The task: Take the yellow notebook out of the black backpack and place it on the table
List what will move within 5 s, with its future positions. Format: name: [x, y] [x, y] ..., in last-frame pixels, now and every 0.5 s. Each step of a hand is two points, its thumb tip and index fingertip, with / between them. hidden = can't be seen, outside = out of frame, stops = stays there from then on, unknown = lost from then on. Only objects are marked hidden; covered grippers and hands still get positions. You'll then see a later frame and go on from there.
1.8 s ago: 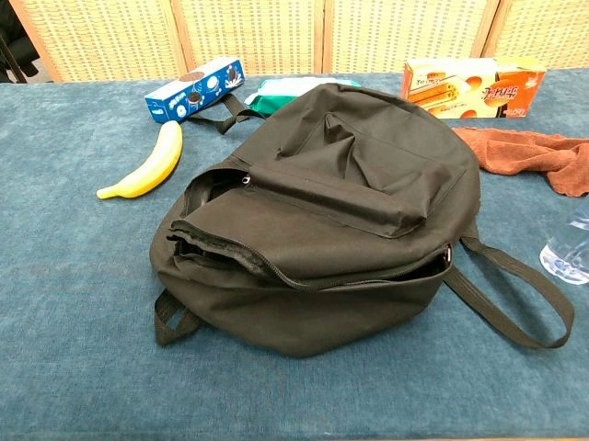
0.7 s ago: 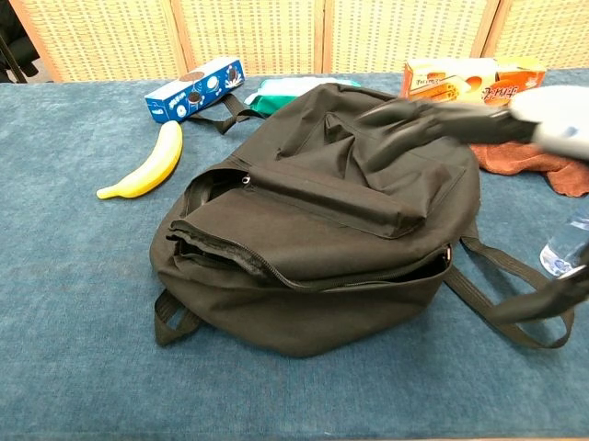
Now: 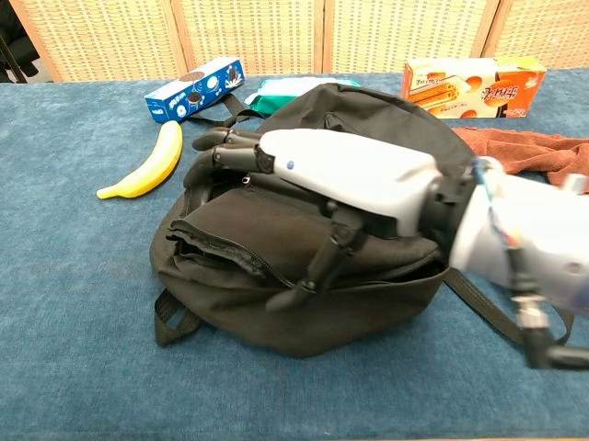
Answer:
black backpack: [318, 219] [318, 219] [318, 219] [312, 203] [310, 193] [311, 189] [317, 191] [318, 193] [318, 191] [318, 189] [318, 186]
left robot hand: outside outside outside outside [104, 255]/[173, 116] [197, 251]/[256, 130] [250, 260]/[321, 159] [244, 271]/[320, 169] [264, 269]/[337, 178] [286, 264]/[351, 182] [301, 255]/[357, 183]
right robot hand: [267, 306]/[187, 187] [238, 243]/[200, 189] [273, 210]/[244, 163] [273, 107]/[262, 65] [277, 67]/[272, 27] [273, 58]/[276, 15] [283, 66]/[284, 20] [300, 51]/[299, 9] [307, 38]/[305, 4] [312, 28]/[310, 1] [315, 18]/[313, 0]

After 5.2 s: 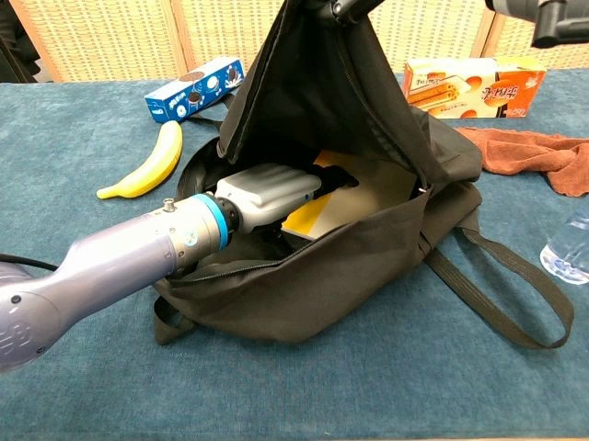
black backpack: [318, 185] [319, 182] [320, 180] [320, 178] [320, 176] [316, 173] [318, 176] [322, 185] [323, 192] [323, 196] [323, 200]
yellow notebook: [351, 196] [359, 187] [363, 182] [363, 176] [352, 167] [321, 161] [280, 154] [171, 140] [69, 130] [15, 156] [36, 188]
left robot hand: [306, 250]/[358, 184] [319, 220]/[358, 174] [323, 199]/[359, 164] [324, 183]/[355, 164] [319, 164]/[344, 154] [283, 143]/[306, 135] [232, 112]/[253, 87] [179, 66]/[221, 61] outside outside outside
right robot hand: [317, 14]/[315, 0] [329, 5]/[325, 0] outside outside outside [374, 0]/[370, 0] [377, 4]/[376, 0] [386, 28]/[391, 2] [394, 48]/[395, 11] [395, 62]/[390, 28] [402, 72]/[392, 39]

